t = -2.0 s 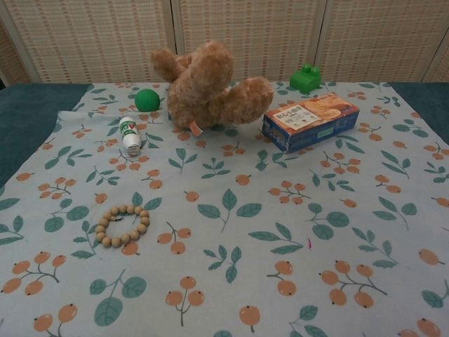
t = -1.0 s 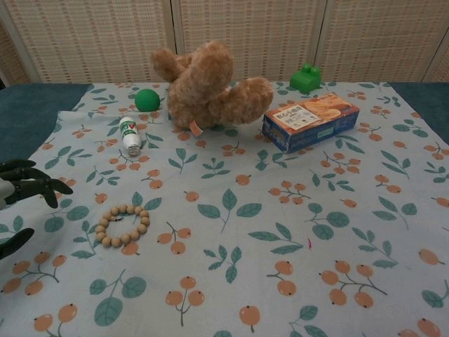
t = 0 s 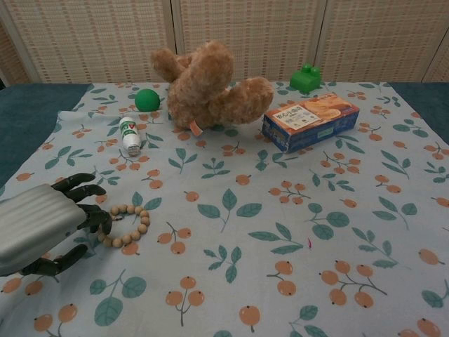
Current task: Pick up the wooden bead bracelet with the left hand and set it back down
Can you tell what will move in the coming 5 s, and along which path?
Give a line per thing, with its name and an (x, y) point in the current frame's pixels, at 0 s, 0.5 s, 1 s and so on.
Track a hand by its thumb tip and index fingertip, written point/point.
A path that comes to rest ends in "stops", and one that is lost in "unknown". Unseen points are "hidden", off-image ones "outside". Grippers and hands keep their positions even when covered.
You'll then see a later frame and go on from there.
wooden bead bracelet: (123, 225) (126, 227) (126, 227) (117, 234) (110, 237) (104, 238) (87, 230) (78, 194) (58, 159) (56, 109) (70, 152)
five-fingered robot hand: (85, 248)/(95, 230) (94, 243)/(106, 225) (105, 251)/(118, 226) (96, 254)/(105, 240) (93, 258)/(101, 243) (88, 258)/(97, 245) (76, 245)/(83, 236) (70, 201)/(79, 188) (45, 155)/(54, 159) (34, 83)/(54, 91) (50, 115)/(69, 139)

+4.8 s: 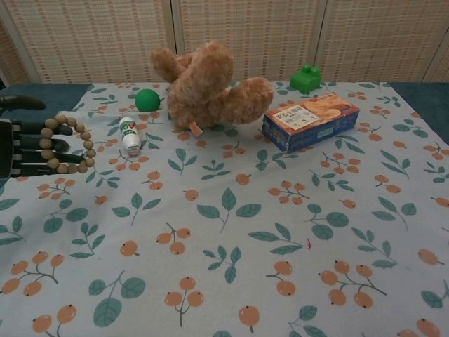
wooden bead bracelet: (67, 144) (74, 164) (76, 166) (81, 164) (82, 169) (82, 178) (83, 180) (84, 179) (93, 178) (95, 177) (100, 180)
five-fingered robot hand: (44, 106)/(69, 131) (58, 129)/(67, 150) (55, 140)/(68, 151) (58, 148)/(72, 150) (62, 130)/(77, 154) (69, 138)/(76, 164) (76, 150)/(79, 166) (75, 150)/(79, 165) (79, 153)/(86, 163) (80, 158)/(88, 162) (79, 167)/(107, 166)

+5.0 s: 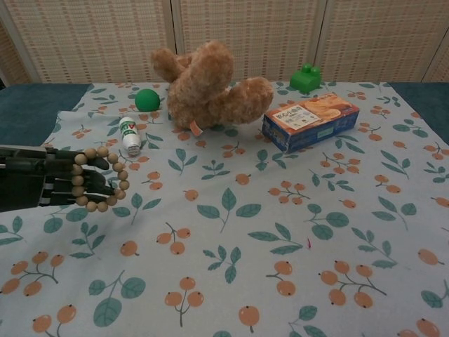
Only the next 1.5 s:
wooden bead bracelet: (100, 180) (109, 199) (118, 206) (128, 221)
five-fingered robot hand: (79, 167)/(107, 166) (93, 197)/(116, 209) (79, 206)/(109, 213) (69, 187)/(95, 154)

